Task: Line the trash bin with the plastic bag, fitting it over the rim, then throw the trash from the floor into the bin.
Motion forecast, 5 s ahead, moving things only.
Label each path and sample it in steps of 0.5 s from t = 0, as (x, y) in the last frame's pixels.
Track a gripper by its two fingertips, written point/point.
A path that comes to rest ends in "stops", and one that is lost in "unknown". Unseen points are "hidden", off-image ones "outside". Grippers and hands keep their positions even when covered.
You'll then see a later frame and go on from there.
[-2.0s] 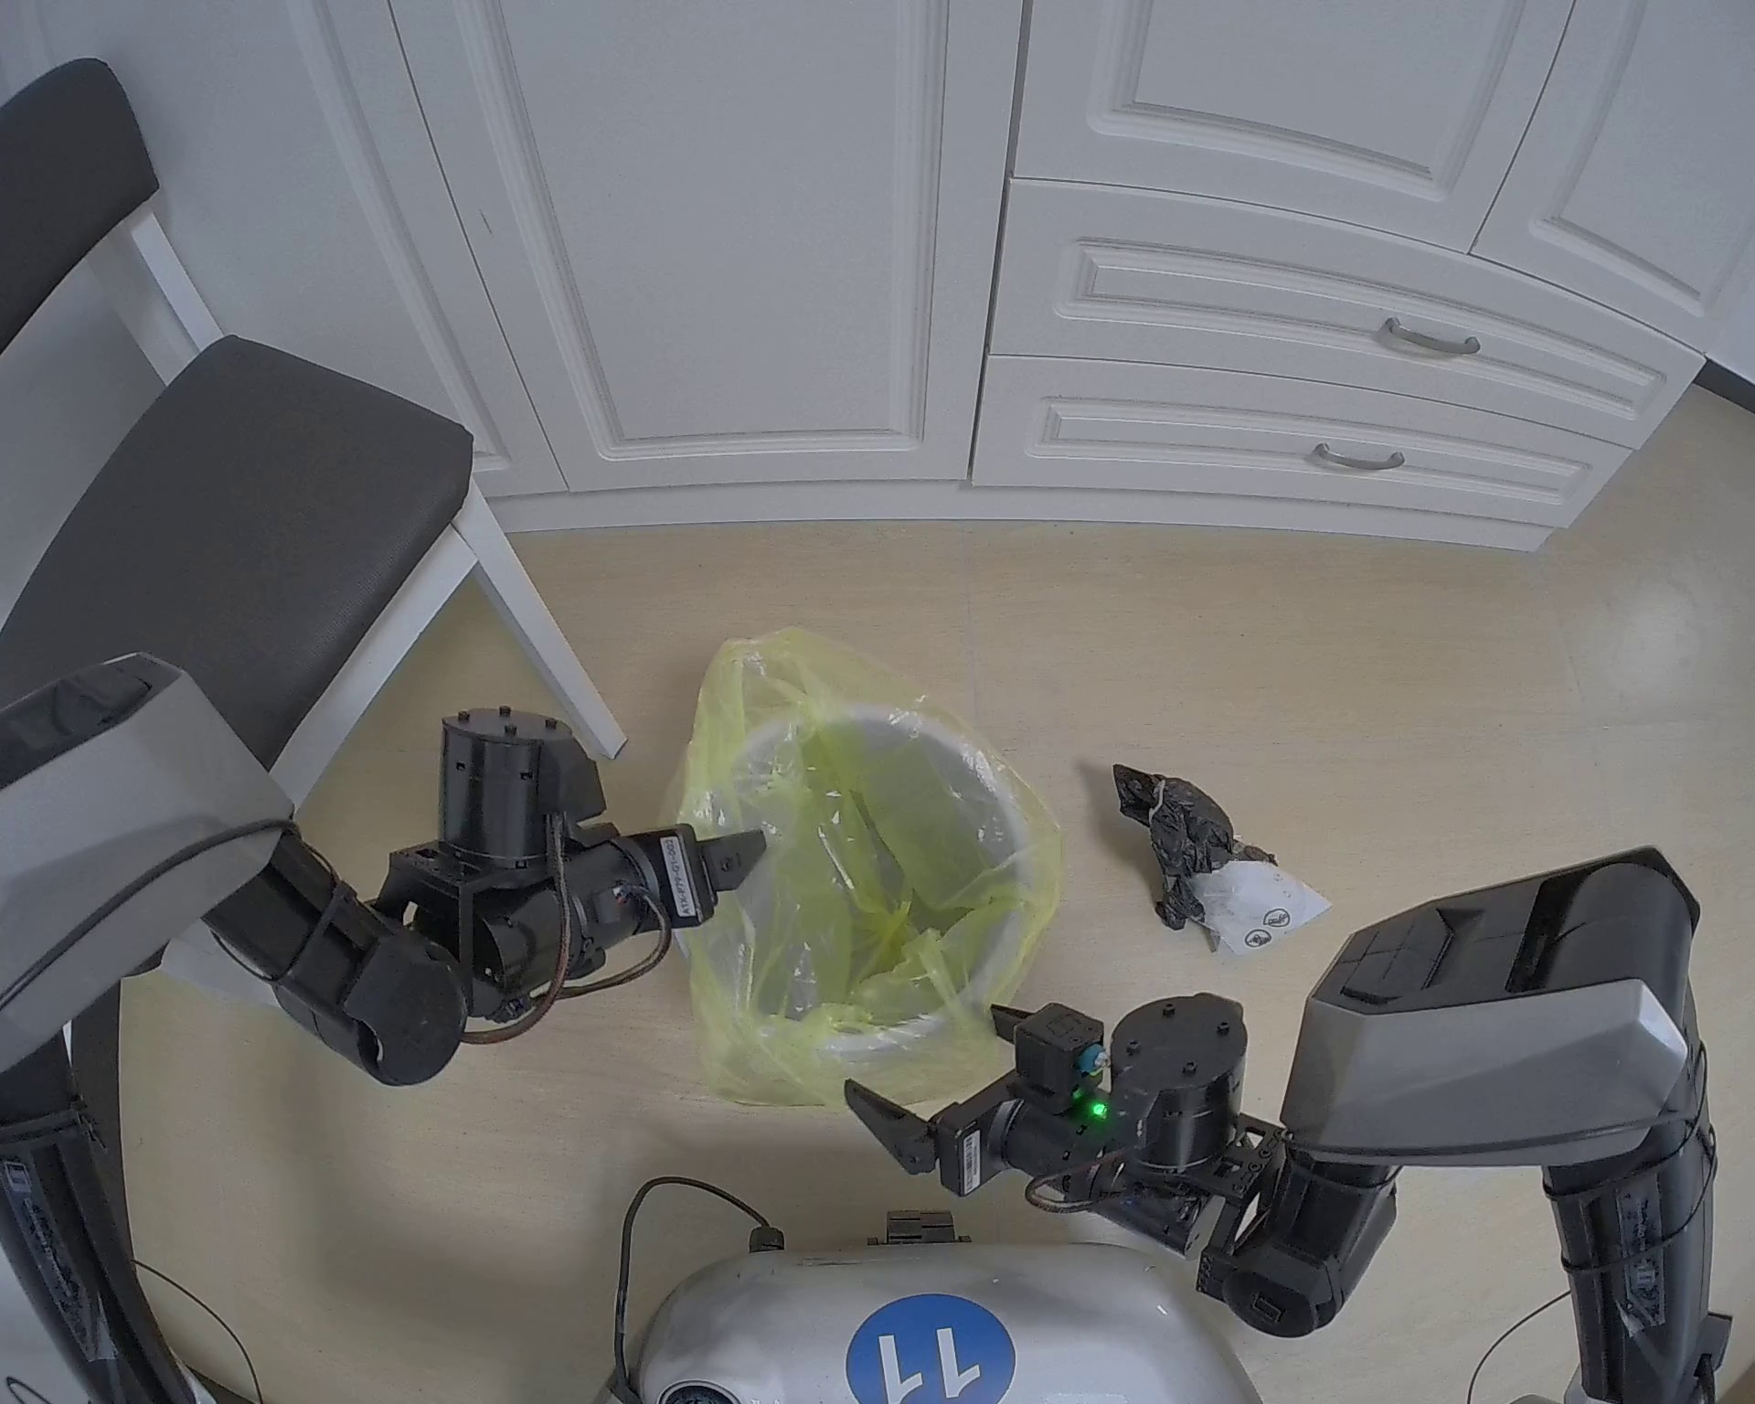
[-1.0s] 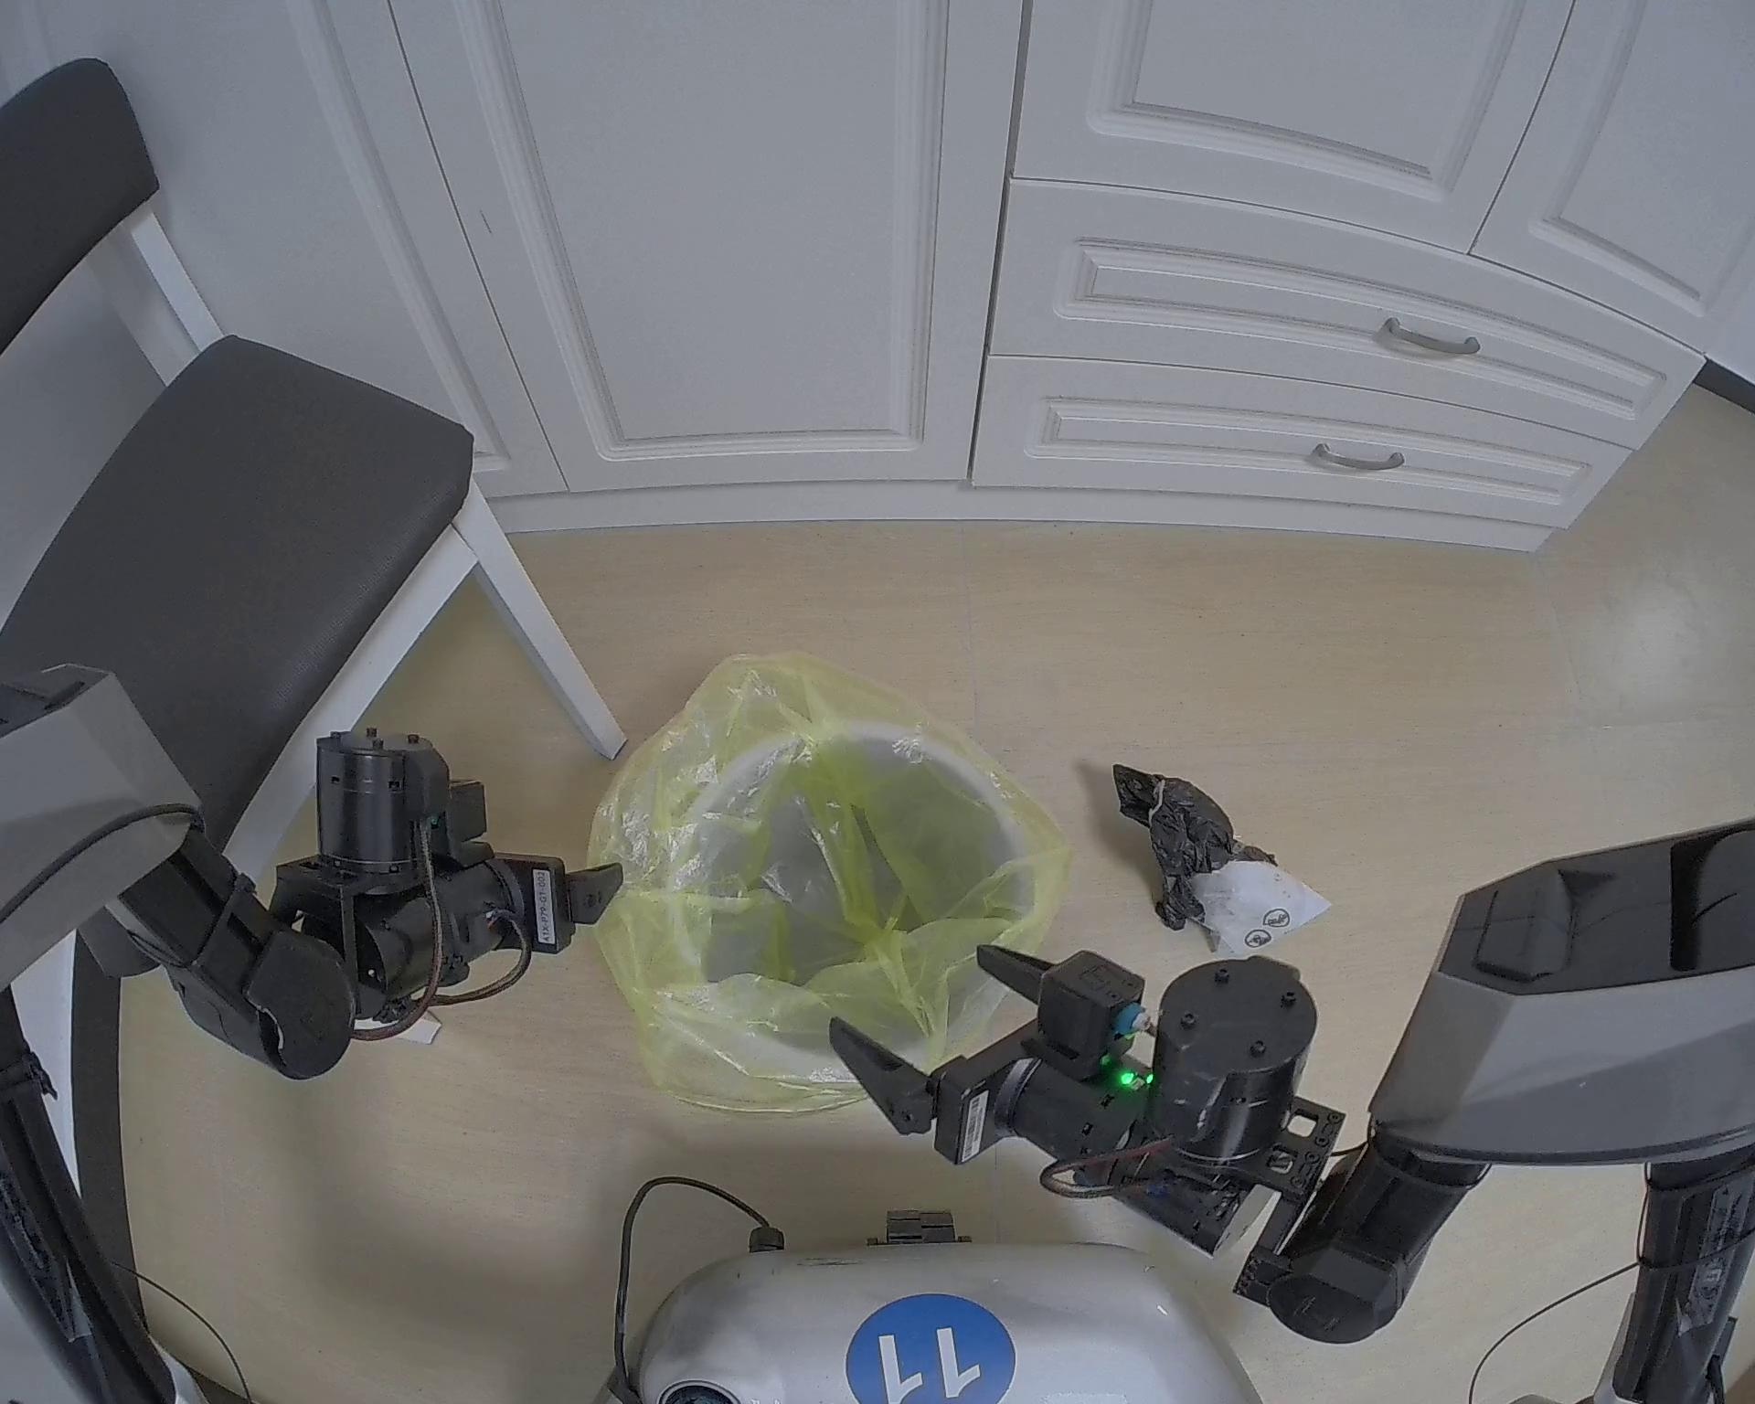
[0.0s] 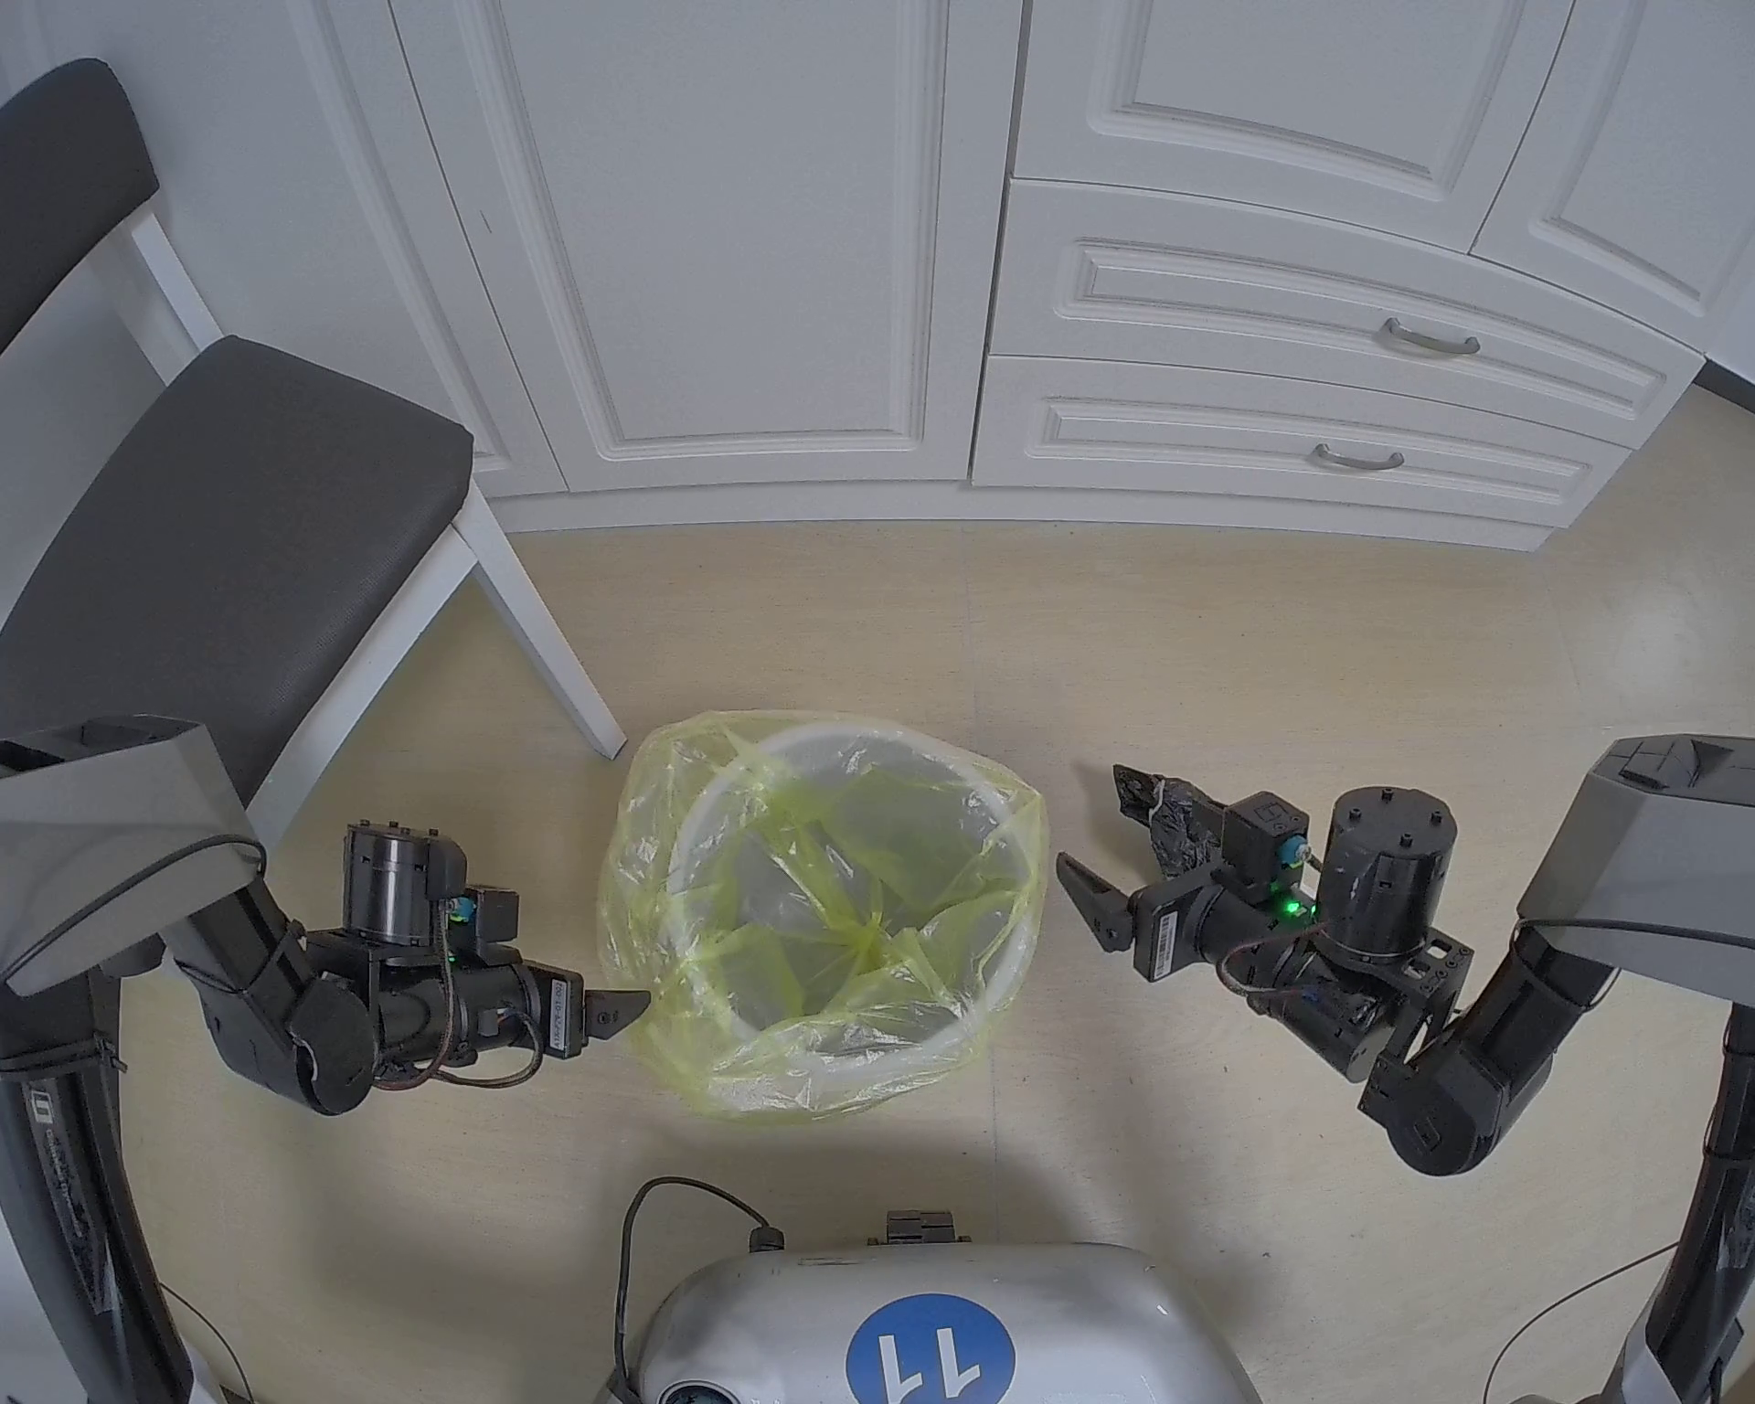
robot's left gripper: (535, 972)/(644, 999) (549, 949)/(656, 948) (546, 944)/(653, 940) (537, 935)/(635, 932) (529, 869)/(627, 864) (564, 816)/(656, 792) (564, 792)/(648, 747) (564, 817)/(645, 773) (570, 847)/(651, 805) (538, 822)/(628, 782) (517, 914)/(622, 895)
robot's right gripper: (1067, 867)/(1195, 814) (1086, 870)/(1209, 824) (1029, 892)/(1155, 839) (1072, 907)/(1189, 860) (1074, 919)/(1190, 882) (1086, 883)/(1201, 870) (1078, 878)/(1194, 867) (1076, 893)/(1190, 880) (1063, 938)/(1174, 924) (1079, 932)/(1191, 915) (1132, 908)/(1246, 888)

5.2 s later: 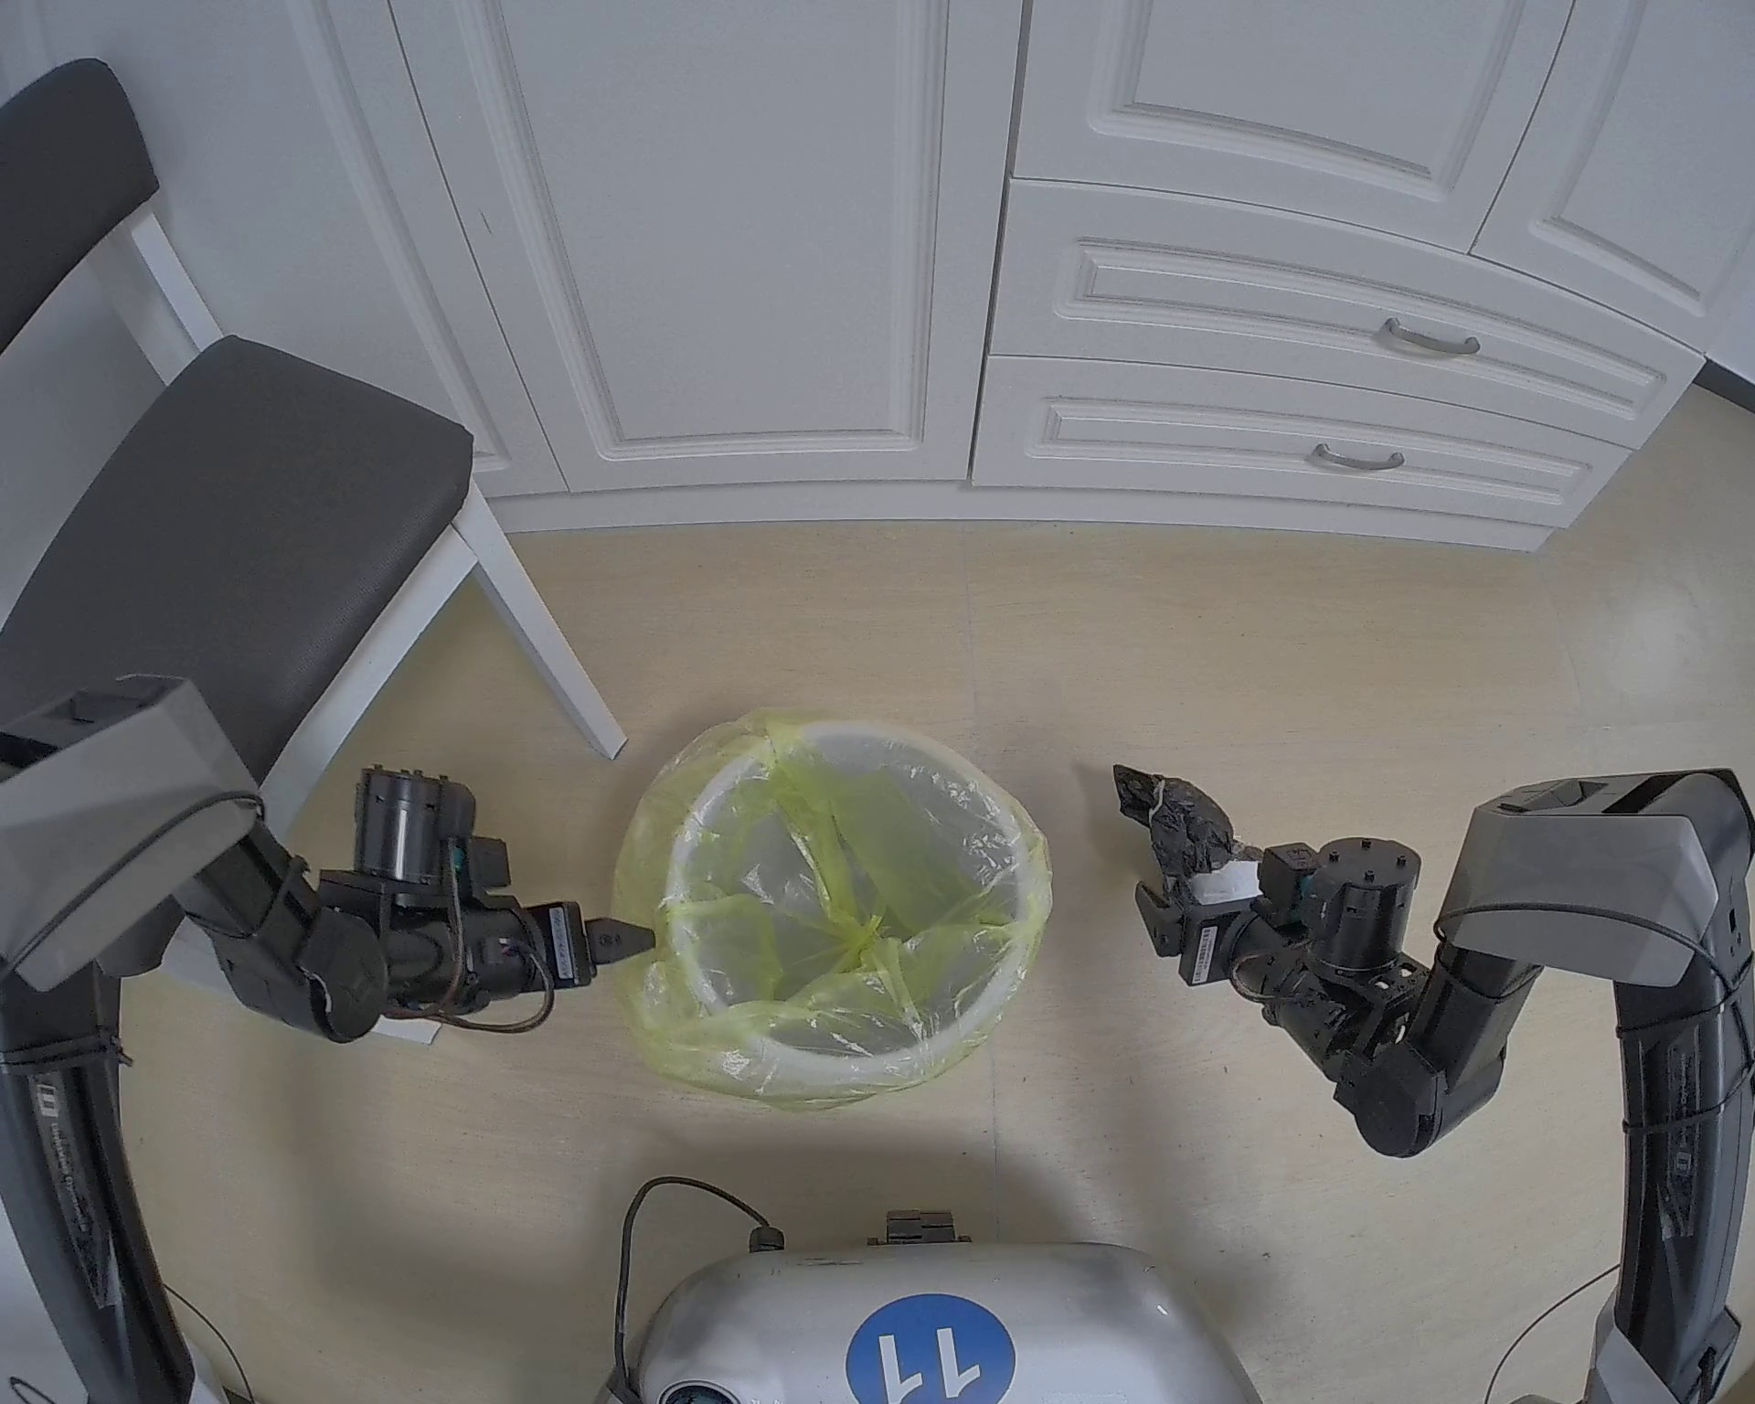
crumpled black and white wrapper: (1212, 864) (1212, 864) (1211, 864) (1212, 863) (1242, 860) (1258, 860) (1272, 836) (1267, 825) (1135, 587) (977, 683) (819, 779)
robot's left gripper: (545, 953)/(648, 938) (587, 955)/(686, 928) (555, 952)/(658, 933) (513, 912)/(623, 904) (495, 868)/(608, 859) (485, 850)/(598, 840) (441, 811)/(556, 800) (392, 718)/(507, 709) (252, 574)/(358, 561) (39, 512)/(95, 450) (13, 497)/(65, 436)
robot's right gripper: (1145, 894)/(1259, 876) (1178, 847)/(1291, 825) (1214, 912)/(1318, 910) (1167, 863)/(1263, 876) (1179, 888)/(1268, 910) (1231, 898)/(1240, 900) (1254, 882)/(1265, 881) (1249, 870)/(1262, 867) (1106, 657)/(1121, 653) (828, 680)/(845, 674) (777, 821)/(793, 815)

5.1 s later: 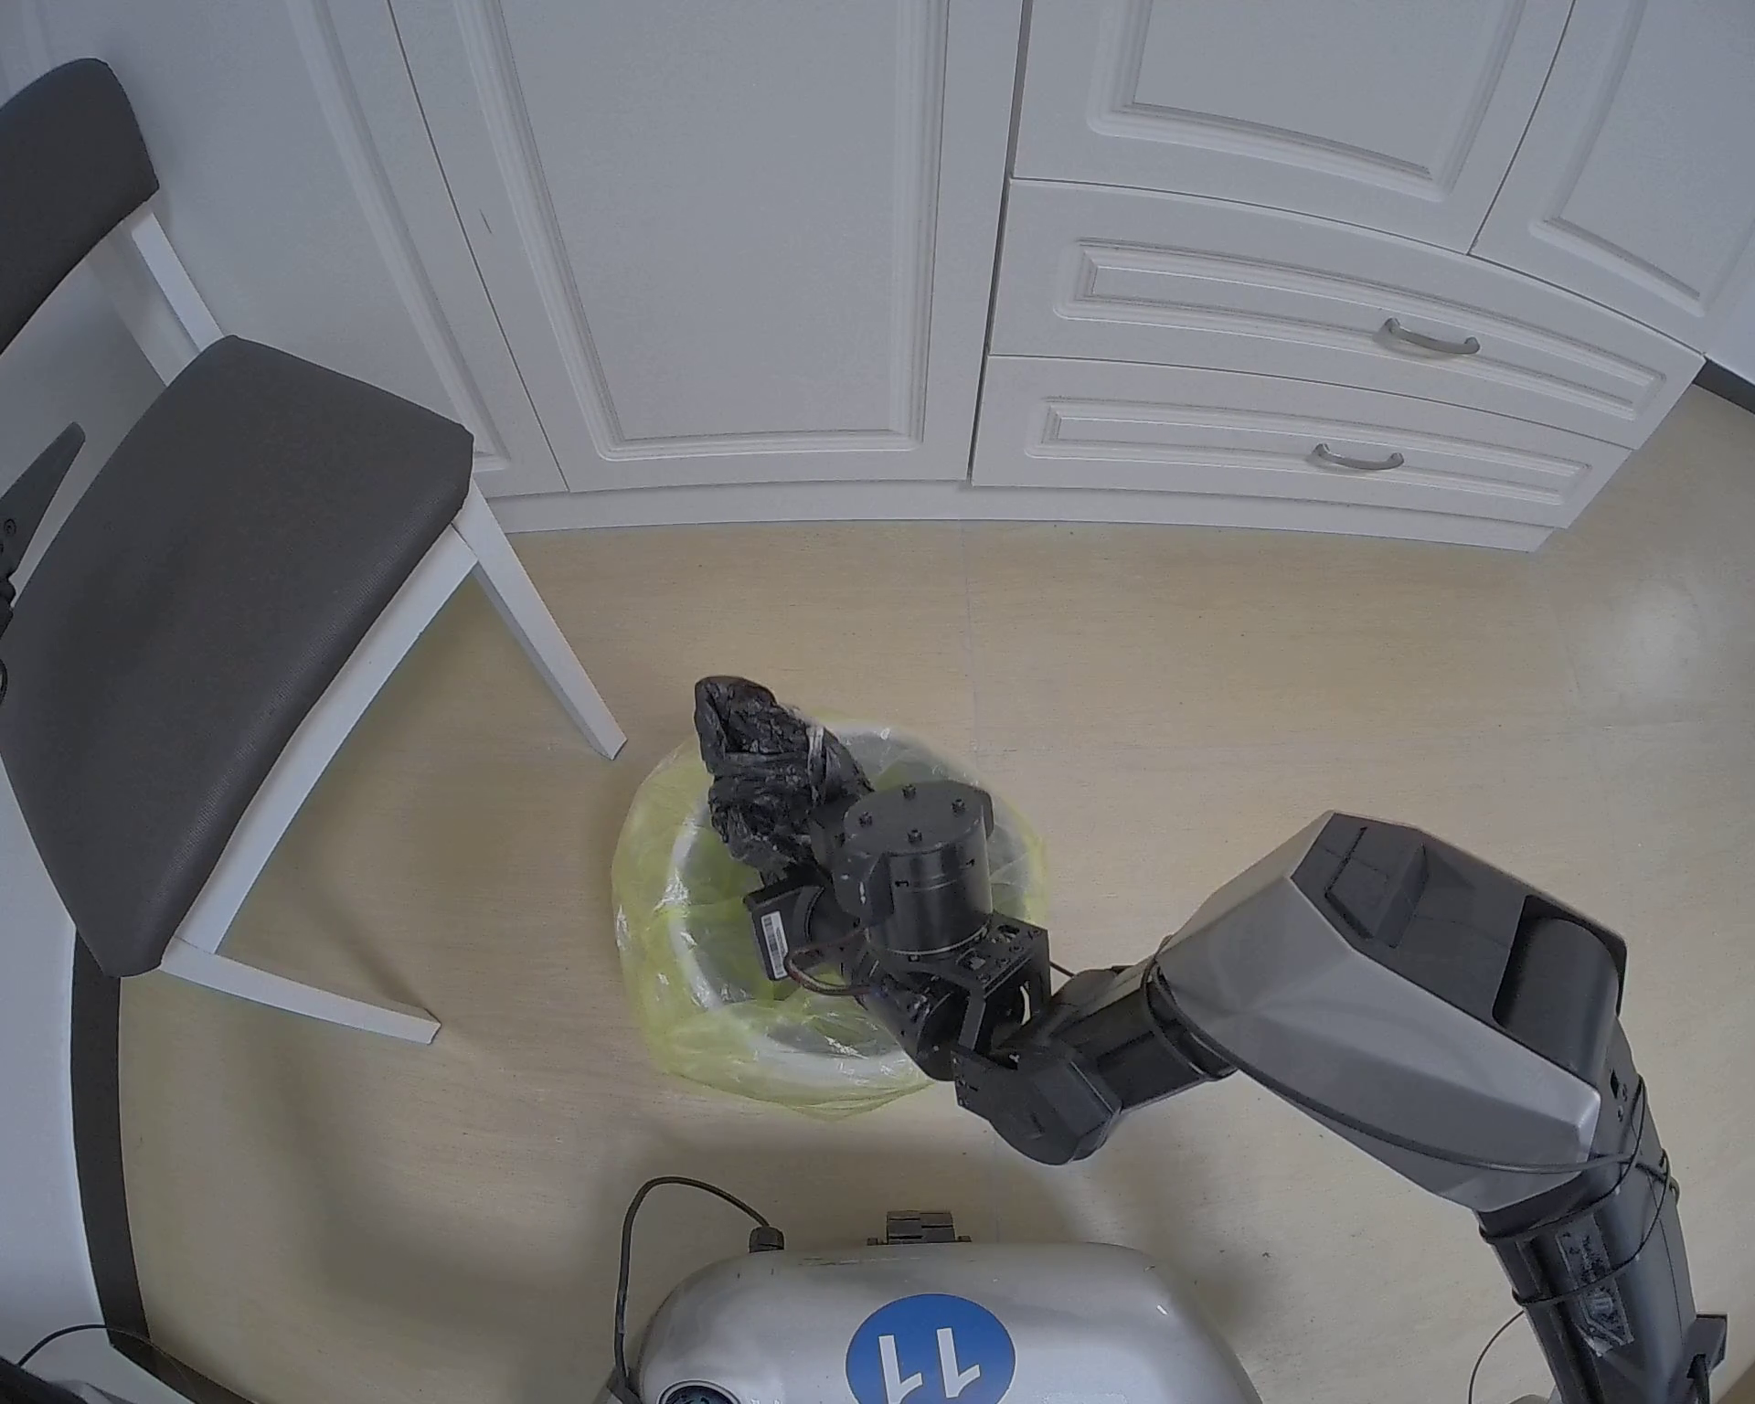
crumpled black and white wrapper: (787, 798) (814, 924) (809, 864) (813, 890) (818, 916) stops
robot's left gripper: (15, 498)/(67, 437) (27, 503)/(77, 448) (48, 504)/(97, 453) (56, 504)/(105, 454) (55, 507)/(104, 456) (65, 512)/(113, 462) (330, 575)/(376, 542) (508, 725)/(599, 709) (567, 812)/(688, 800) (552, 838)/(653, 800) (554, 838)/(651, 797)
robot's right gripper: (779, 851)/(795, 845) (843, 1015)/(859, 1007) (805, 947)/(821, 942) (836, 940)/(850, 935) (792, 962)/(910, 915) (787, 937)/(915, 884) (876, 877)/(1018, 839) (1041, 826)/(1183, 828) (1100, 797)/(1235, 808) (1130, 781)/(1259, 797) (1133, 782)/(1261, 798)

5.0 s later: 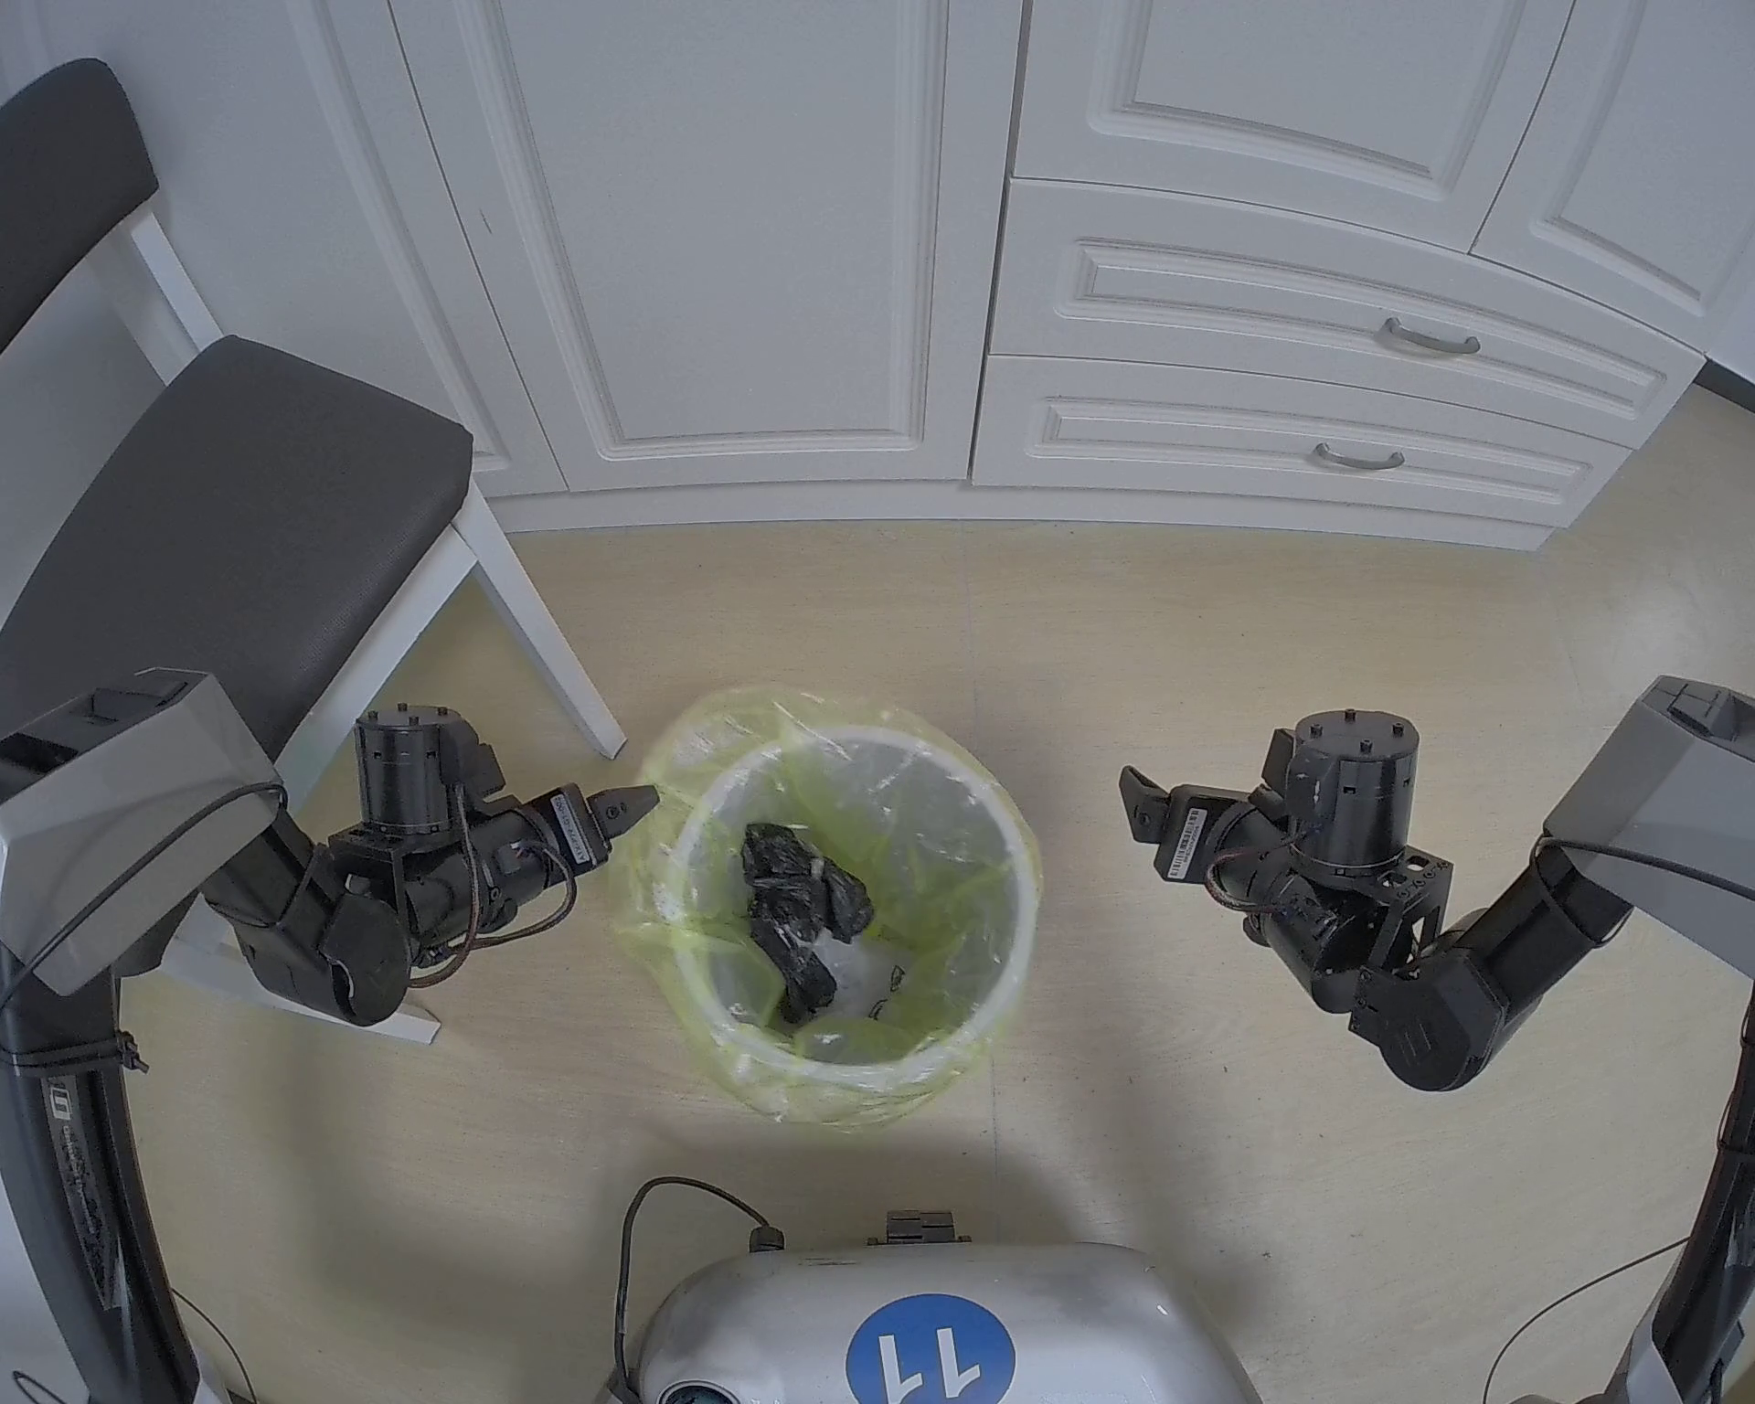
robot's left gripper: (554, 838)/(651, 797) (568, 873)/(664, 834) (574, 919)/(672, 888) (533, 852)/(650, 842) (466, 856)/(608, 868) (262, 766)/(395, 779) outside/(68, 870) outside/(31, 1082) outside/(43, 1123) outside outside
robot's right gripper: (1133, 782)/(1261, 798) (1137, 783)/(1265, 799) (1127, 818)/(1254, 828) (1194, 810)/(1325, 817) (1373, 761)/(1504, 758) (1719, 672)/outside outside outside outside (939, 211)/outside outside

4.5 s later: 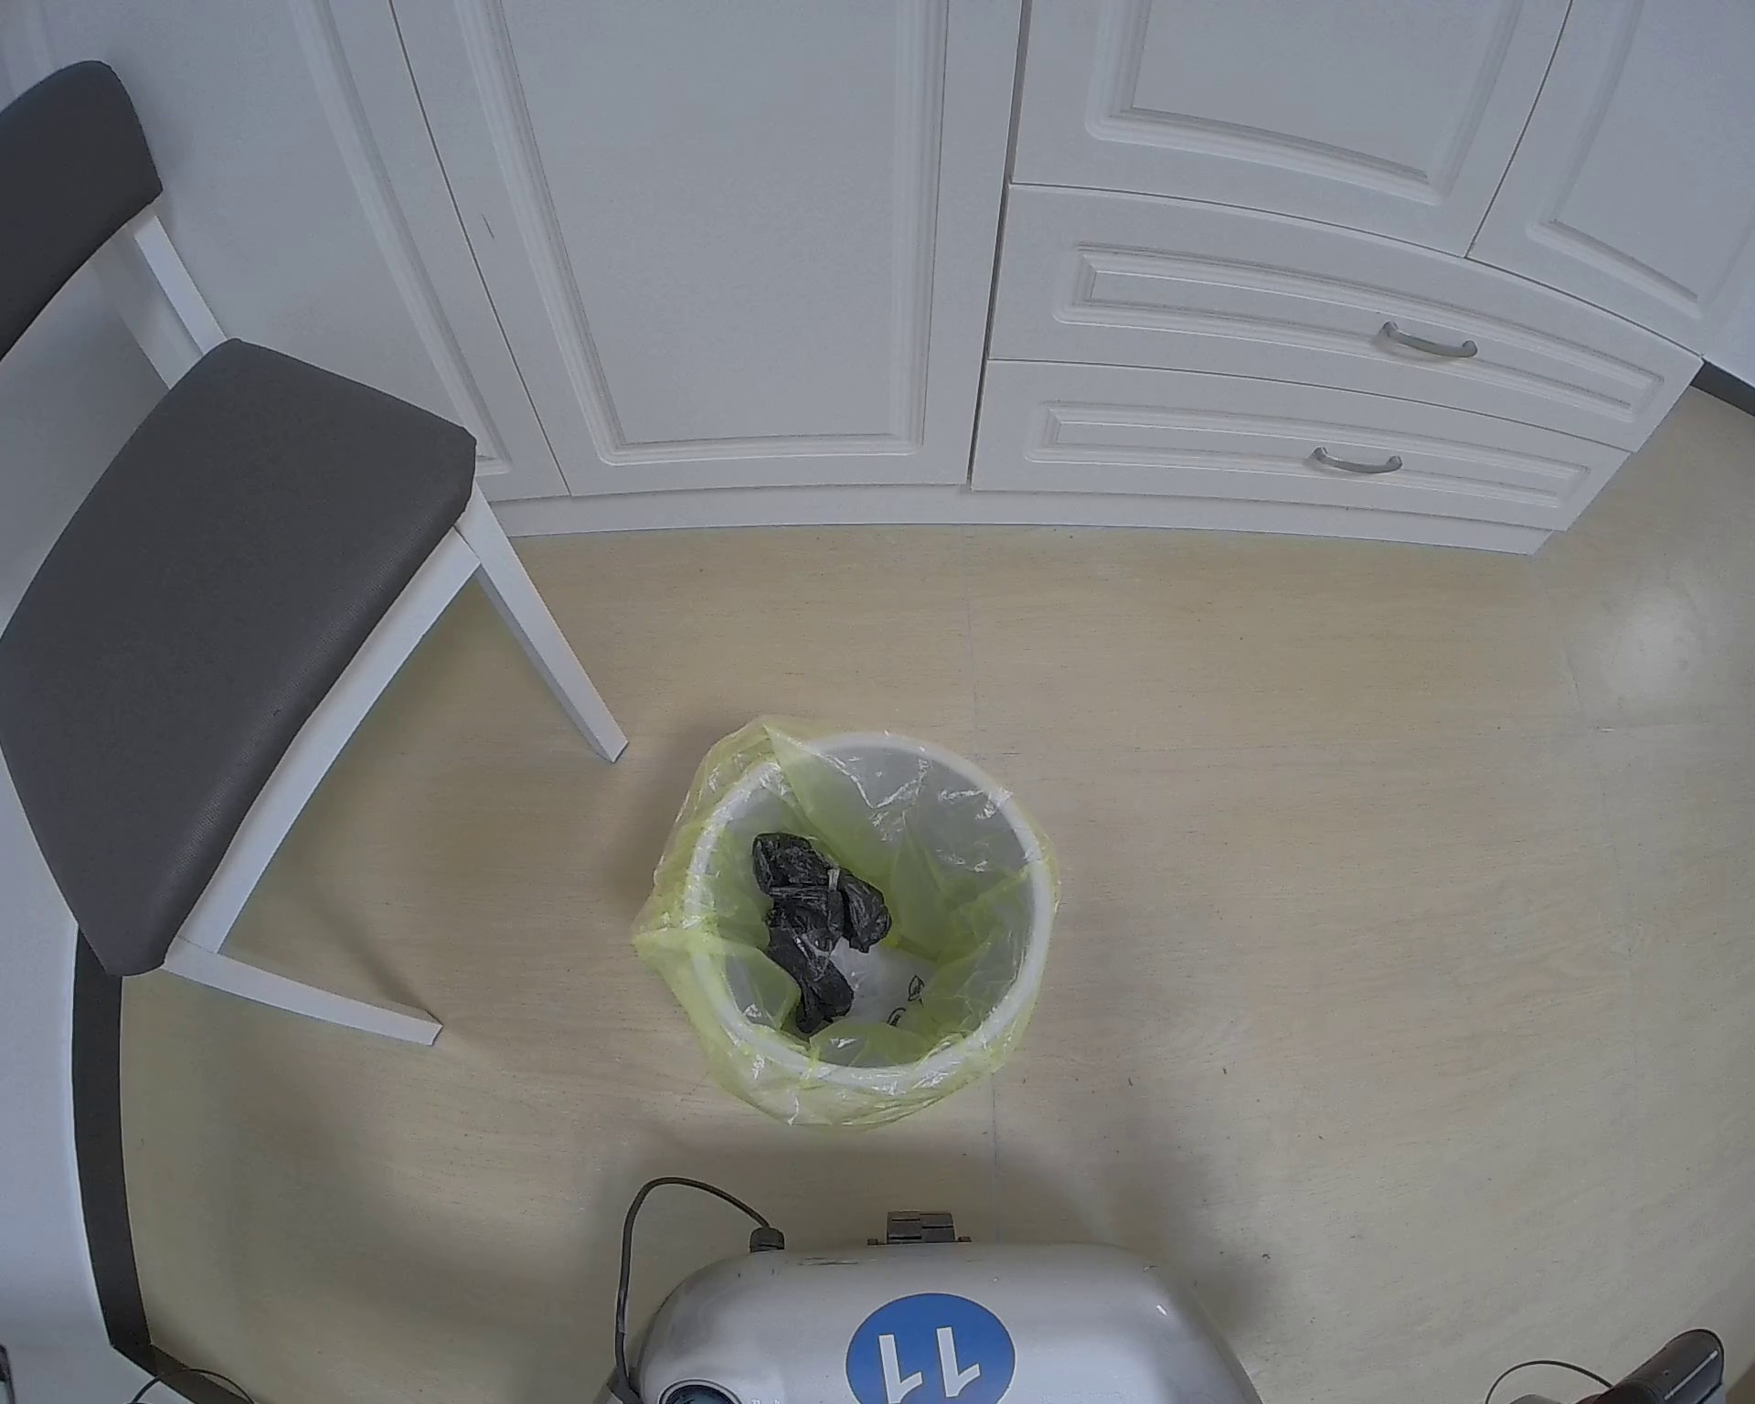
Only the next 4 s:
robot's left gripper: outside outside outside/(88, 1204) (78, 1166)/(204, 1245) (80, 1182)/(206, 1247) stops
robot's right gripper: (939, 211)/outside outside outside (1648, 1179)/(1746, 1108) (1628, 1202)/(1730, 1120) (1640, 1188)/(1732, 1133) stops

